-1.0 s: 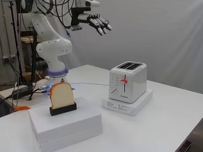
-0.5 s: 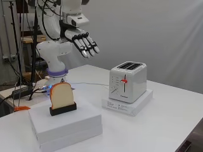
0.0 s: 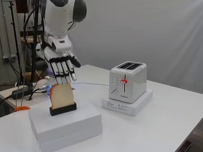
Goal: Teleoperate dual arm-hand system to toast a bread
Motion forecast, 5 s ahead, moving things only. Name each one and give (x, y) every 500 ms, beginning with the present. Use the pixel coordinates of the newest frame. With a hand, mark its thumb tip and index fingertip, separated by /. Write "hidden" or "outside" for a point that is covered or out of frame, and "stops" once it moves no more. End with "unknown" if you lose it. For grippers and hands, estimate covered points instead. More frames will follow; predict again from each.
slice of bread: (62, 97) (62, 97) (75, 88) (87, 80) (102, 72) (124, 62) (133, 62) (134, 64) stops
five-fingered robot hand: (79, 66)/(75, 80) (76, 85)/(73, 102) (84, 76)/(81, 88) (92, 68)/(89, 74) (102, 60)/(102, 62) (124, 57)/(130, 58) (141, 57)/(146, 55) (143, 57)/(147, 52) (136, 55)/(142, 50) (128, 66)/(131, 78) (128, 70)/(127, 84)

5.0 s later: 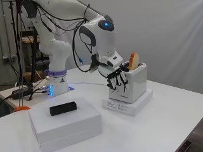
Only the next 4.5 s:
slice of bread: (134, 64) (134, 64) (134, 64) (134, 64) (134, 67) (134, 67) (133, 66) (134, 69) (134, 72) (134, 74)
red toaster lever: hidden (124, 81) hidden (124, 81) (124, 83) (124, 83) hidden (124, 87) hidden (124, 90)
five-fingered robot hand: (128, 70)/(127, 84) (127, 60)/(124, 73) (127, 69)/(127, 84) (126, 77)/(130, 94) (122, 94)/(121, 111) (124, 87)/(126, 104) (126, 79)/(127, 92) (124, 82)/(124, 99) (127, 80)/(127, 97) (130, 57)/(136, 70)

